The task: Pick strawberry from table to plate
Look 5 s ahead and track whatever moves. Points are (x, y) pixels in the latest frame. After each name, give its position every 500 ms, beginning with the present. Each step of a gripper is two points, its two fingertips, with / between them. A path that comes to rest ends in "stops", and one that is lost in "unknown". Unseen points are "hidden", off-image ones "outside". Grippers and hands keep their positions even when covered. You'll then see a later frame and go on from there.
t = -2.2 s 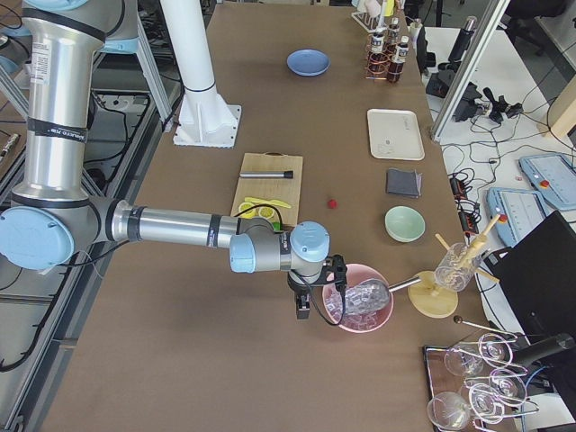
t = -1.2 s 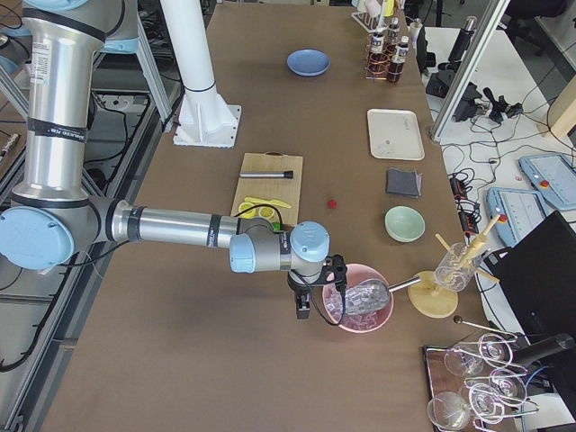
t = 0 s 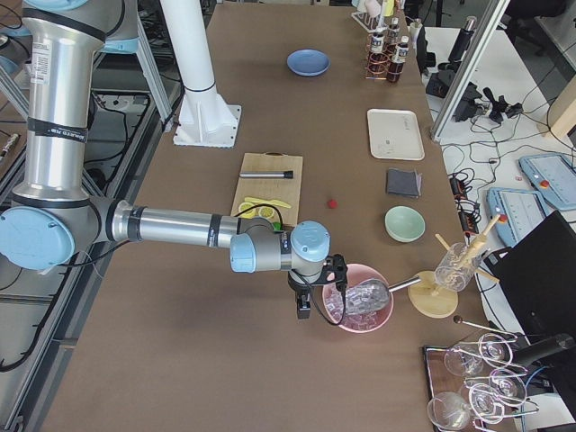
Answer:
left black gripper: (303, 319)/(303, 308) (304, 317)/(304, 306) (308, 311)/(308, 301) (320, 298)/(319, 288) (325, 288)/(324, 278) (322, 284)/(321, 274) stops
right black gripper: outside outside outside outside (331, 22)/(336, 18) (324, 40)/(329, 35) (318, 47)/(323, 42) (313, 52)/(317, 48) (312, 54)/(314, 50) (312, 54)/(313, 52) (321, 55)/(322, 53)

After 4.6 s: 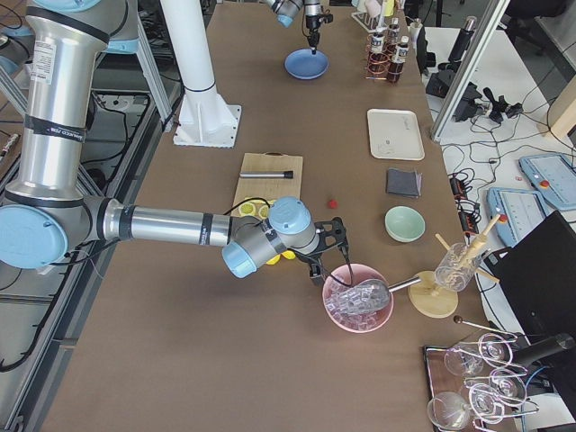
blue plate: (307, 64) (317, 66) (321, 89) (325, 114) (322, 123) stops
left black gripper: (318, 285)/(317, 275) (319, 284)/(318, 275) (319, 285)/(318, 275) (319, 285)/(318, 275) (319, 286)/(318, 276) (323, 274)/(322, 264) (330, 252)/(329, 243) (336, 232)/(335, 223) (333, 225)/(332, 216) (331, 217)/(329, 208) (329, 214)/(328, 206)
right black gripper: (313, 54)/(314, 51) (322, 56)/(323, 53) (326, 77)/(327, 74) (329, 101)/(329, 97) (328, 107)/(330, 102) (328, 89)/(332, 83) (330, 54)/(335, 49) (331, 23)/(337, 18) outside outside outside

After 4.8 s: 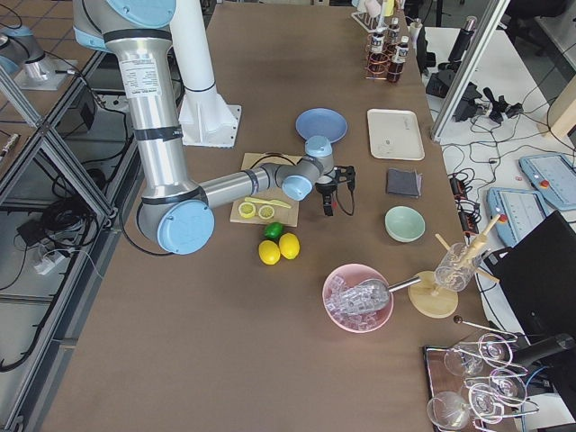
red strawberry: (332, 203) (332, 203) (331, 203) (329, 175) (327, 140) (322, 129) (318, 126) stops
left black gripper: (328, 215)/(328, 206) (330, 211)/(329, 204) (331, 208)/(331, 203) (329, 179)/(329, 174) (327, 143)/(327, 139) (322, 132)/(322, 128) (318, 128)/(318, 124) (316, 128)/(318, 123) (315, 128)/(317, 123) (321, 133)/(324, 127) (338, 145)/(339, 138)

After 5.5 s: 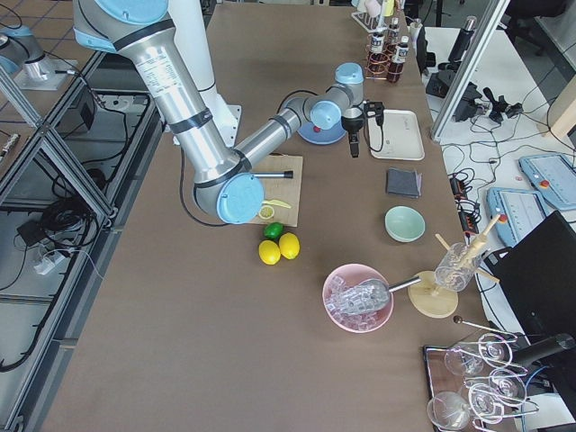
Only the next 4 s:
left black gripper: (355, 158)/(355, 149) (354, 216)/(353, 207) (352, 273)/(350, 264) (331, 325)/(330, 314) (325, 327)/(325, 317) (320, 328)/(320, 317) stops

